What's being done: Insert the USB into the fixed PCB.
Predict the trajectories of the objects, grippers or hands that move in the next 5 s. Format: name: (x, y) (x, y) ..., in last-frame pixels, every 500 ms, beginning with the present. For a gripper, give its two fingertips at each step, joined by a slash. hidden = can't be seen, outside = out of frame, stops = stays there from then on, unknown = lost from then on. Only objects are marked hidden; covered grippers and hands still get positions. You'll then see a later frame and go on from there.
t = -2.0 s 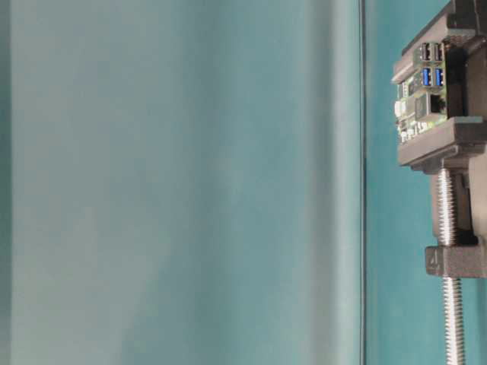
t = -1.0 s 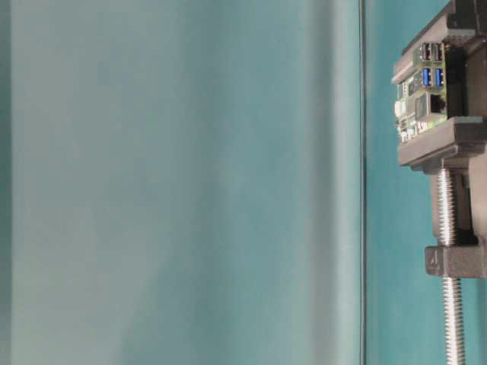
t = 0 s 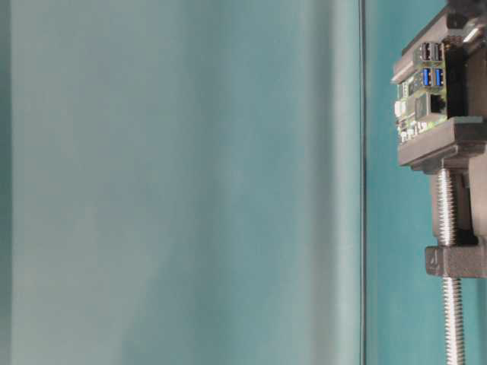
black USB cable plug: (473, 36) (441, 42) hidden hidden hidden hidden hidden hidden hidden hidden hidden
right gripper: (479, 40)/(470, 27) (448, 46)/(440, 35) (446, 47)/(438, 37) (444, 49)/(436, 40) (442, 51)/(433, 41) stops

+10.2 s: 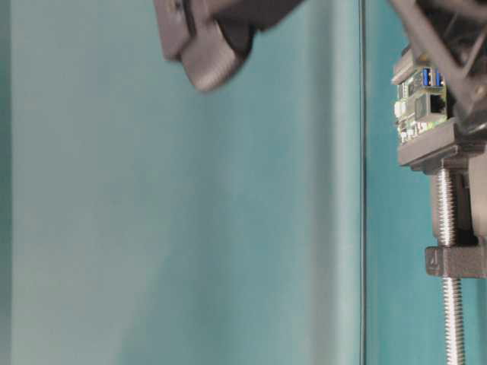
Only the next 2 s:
right gripper: (440, 64)/(431, 35) (441, 69)/(431, 32) (431, 69)/(419, 23) (390, 48)/(376, 9) (342, 28)/(331, 8)

